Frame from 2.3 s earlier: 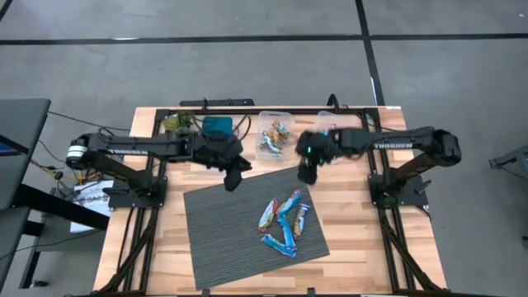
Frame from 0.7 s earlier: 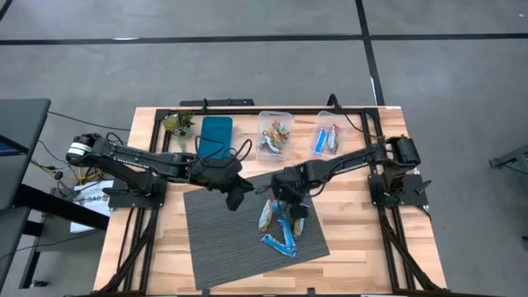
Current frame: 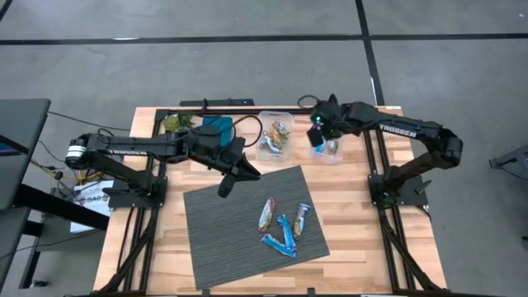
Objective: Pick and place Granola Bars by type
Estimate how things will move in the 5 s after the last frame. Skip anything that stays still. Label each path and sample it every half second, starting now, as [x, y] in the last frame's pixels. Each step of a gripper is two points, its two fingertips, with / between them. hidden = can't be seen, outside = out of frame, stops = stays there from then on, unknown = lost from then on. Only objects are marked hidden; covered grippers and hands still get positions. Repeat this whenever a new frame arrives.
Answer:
robot's left gripper: [260, 176]/[260, 179] [258, 174]/[258, 177] [256, 174]/[256, 177] [247, 195]/[248, 197] [259, 208]/[266, 212] [261, 210]/[269, 214] [263, 210]/[270, 213] [266, 211]/[274, 215] [269, 214]/[275, 218] [280, 205]/[282, 206] [288, 178]/[290, 179]
robot's right gripper: [326, 132]/[327, 132] [328, 135]/[332, 133] [309, 150]/[316, 143] [304, 172]/[308, 162] [315, 187]/[315, 176] [314, 190]/[313, 178] [312, 189]/[311, 177] [311, 189]/[311, 176] [310, 189]/[309, 176] [314, 183]/[314, 171] [308, 170]/[307, 164]

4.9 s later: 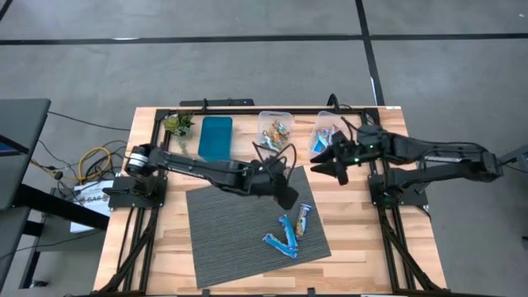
red and silver granola bar: hidden [298, 171] [300, 167] [301, 166] [305, 159] [319, 145] [330, 137] [336, 133] stops
robot's left gripper: [286, 182]/[287, 183] [298, 174]/[299, 174] [301, 169]/[303, 170] [301, 165]/[303, 166] [296, 158]/[307, 165] [300, 176]/[307, 186] [300, 178]/[307, 189] [300, 181]/[306, 193] [275, 206]/[279, 218] [254, 203]/[256, 211] [229, 197]/[229, 204]
robot's right gripper: [311, 169]/[310, 162] [302, 165]/[300, 160] [301, 164]/[300, 160] [301, 160]/[300, 159] [302, 157]/[302, 156] [325, 129]/[327, 128] [337, 120]/[339, 119] [328, 127]/[336, 125] [313, 168]/[318, 162] [317, 199]/[324, 194] [301, 212]/[311, 209]

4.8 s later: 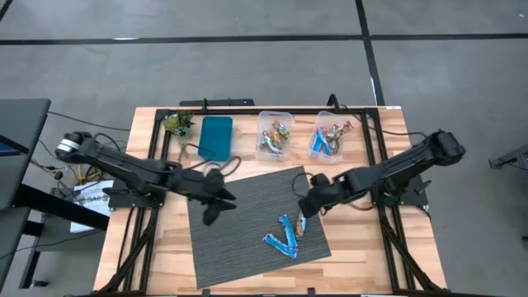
blue and gold granola bar: [302, 220] [302, 220] [302, 220] [297, 217] [270, 194] [251, 174] [248, 169] [248, 166] [241, 165] [223, 147] [217, 137]
robot's left gripper: [237, 200]/[237, 207] [223, 193]/[221, 201] [221, 194]/[219, 202] [221, 194]/[219, 202] [227, 182]/[228, 188] [235, 167]/[236, 170] [245, 163]/[246, 167] [247, 161]/[248, 163] [244, 160]/[245, 160] [221, 135]/[222, 135] [211, 126]/[213, 128]
robot's right gripper: [307, 208]/[316, 205] [298, 218]/[309, 215] [296, 223]/[306, 220] [297, 221]/[301, 220] [268, 197]/[270, 195] [249, 182]/[251, 180] [247, 176]/[249, 174] [247, 176]/[248, 175] [248, 175]/[251, 171] [261, 164]/[268, 155] [264, 162]/[270, 154]

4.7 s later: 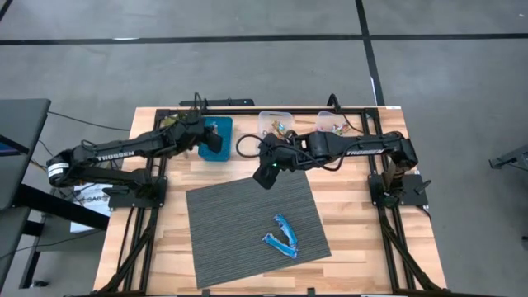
blue and silver granola bar: [286, 230] [286, 230] [286, 230] [286, 230] [286, 230] [286, 231] hidden [248, 182] [243, 173] [239, 167] [238, 167]
robot's left gripper: [213, 128]/[213, 128] [210, 125]/[216, 128] [218, 136]/[219, 141] [207, 162]/[206, 167] [213, 185]/[211, 191] [216, 199]/[215, 206] [217, 195]/[218, 201] [219, 180]/[220, 184] [232, 174]/[232, 176] [235, 162]/[235, 165] [239, 165]/[239, 167]
robot's right gripper: [262, 162]/[269, 153] [264, 166]/[270, 158] [278, 215]/[284, 207] [285, 224]/[294, 216] [283, 230]/[292, 222] [287, 236]/[294, 228] [286, 232]/[288, 230] [259, 205]/[261, 203] [239, 178]/[241, 176] [237, 177]/[238, 176] [236, 176]/[237, 174]

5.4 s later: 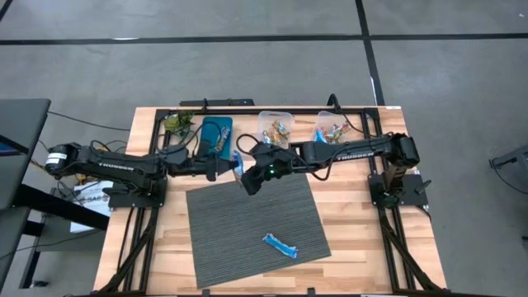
blue and silver granola bar: [238, 167] [226, 142] [223, 142] [219, 141] stops
blue granola bar: [280, 246] [280, 246] [280, 246] [280, 246] [280, 246] [281, 246] [281, 246] [274, 246] [251, 227] [229, 190] [221, 173]
robot's left gripper: [239, 163]/[239, 164] [225, 136]/[226, 136] [214, 133]/[218, 134] [215, 133]/[220, 134] [222, 160]/[221, 166] [218, 183]/[216, 190] [216, 187]/[214, 195] [216, 187]/[215, 194] [216, 184]/[216, 189] [213, 180]/[215, 183] [216, 168]/[219, 170]
robot's right gripper: [243, 175]/[246, 172] [264, 186]/[269, 182] [269, 191]/[273, 186] [270, 200]/[274, 195] [283, 230]/[286, 225] [282, 249]/[285, 243] [282, 254]/[287, 244] [280, 252]/[281, 249] [252, 236]/[252, 236] [230, 194]/[230, 193] [221, 182]/[222, 182]

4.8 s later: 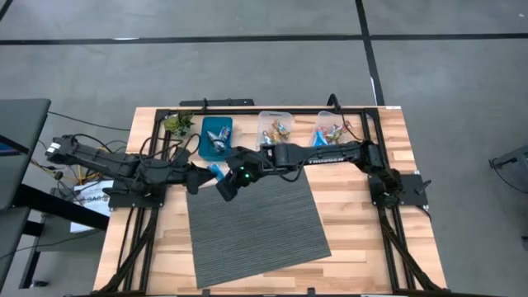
blue granola bar: [221, 176] [221, 170] [219, 159] [214, 135] [212, 140] [211, 145] stops
robot's left gripper: [215, 172]/[217, 175] [220, 165]/[222, 167] [218, 153]/[218, 154] [207, 124]/[210, 125] [210, 126]/[216, 129] [216, 128]/[221, 130] [231, 137]/[231, 143] [228, 146]/[228, 152] [225, 148]/[225, 155] [226, 154]/[225, 161] [230, 165]/[229, 172]
robot's right gripper: [223, 185]/[223, 184] [220, 181]/[220, 180] [232, 180]/[235, 177] [249, 181]/[254, 175] [260, 180]/[265, 173] [283, 194]/[286, 186] [322, 195]/[321, 188] [332, 195]/[329, 189] [340, 193]/[337, 188] [336, 199]/[333, 194] [335, 199]/[333, 194]

